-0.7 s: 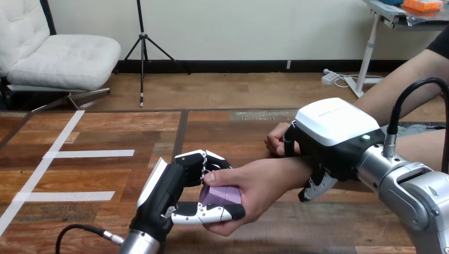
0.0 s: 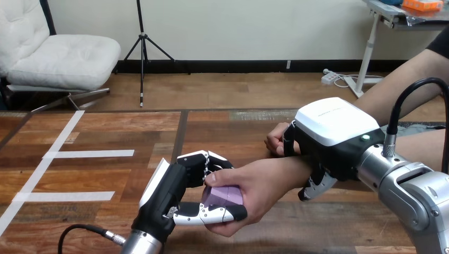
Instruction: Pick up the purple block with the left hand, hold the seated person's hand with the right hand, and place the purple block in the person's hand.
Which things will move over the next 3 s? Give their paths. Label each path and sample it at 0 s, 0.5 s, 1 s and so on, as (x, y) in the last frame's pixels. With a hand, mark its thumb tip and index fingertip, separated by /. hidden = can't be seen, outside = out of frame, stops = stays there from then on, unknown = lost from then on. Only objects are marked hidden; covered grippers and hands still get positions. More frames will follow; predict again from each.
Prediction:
purple block: (223, 201) (224, 201) (224, 201) (225, 203) (228, 205) (230, 205) (232, 203)
left robot hand: (243, 213)/(232, 167) (244, 213)/(233, 167) (249, 220)/(240, 165) (251, 225)/(244, 156) (251, 228)/(243, 148) (249, 224)/(239, 141) (240, 209)/(228, 126)
right robot hand: (302, 196)/(289, 156) (302, 195)/(286, 154) (303, 196)/(284, 153) (304, 201)/(280, 151) (300, 205)/(273, 144) (289, 205)/(267, 137) (274, 197)/(263, 128)
human hand on the left: (207, 180)/(205, 195) (208, 180)/(206, 196) (210, 179)/(208, 194) (214, 180)/(211, 195) (218, 182)/(214, 197) (221, 182)/(215, 197) (222, 180)/(215, 194)

